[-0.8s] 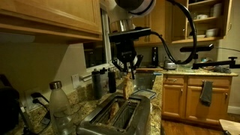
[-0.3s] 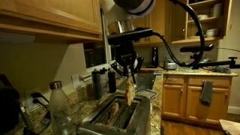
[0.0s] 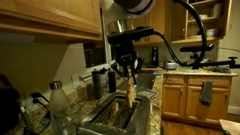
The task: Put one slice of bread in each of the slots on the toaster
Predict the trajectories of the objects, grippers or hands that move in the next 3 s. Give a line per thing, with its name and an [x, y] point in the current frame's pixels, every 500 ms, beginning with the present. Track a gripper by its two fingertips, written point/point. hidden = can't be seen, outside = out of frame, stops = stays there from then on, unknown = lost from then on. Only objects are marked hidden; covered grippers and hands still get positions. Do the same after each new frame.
slice of bread: [131, 93] [130, 94] [130, 97] [129, 114] [130, 117] [131, 117] [132, 117]
gripper: [134, 84]/[131, 85] [134, 85]/[130, 86] [133, 88]/[130, 89] [132, 92]/[126, 94] [137, 90]/[122, 93] [139, 87]/[120, 92] [139, 87]/[120, 92]

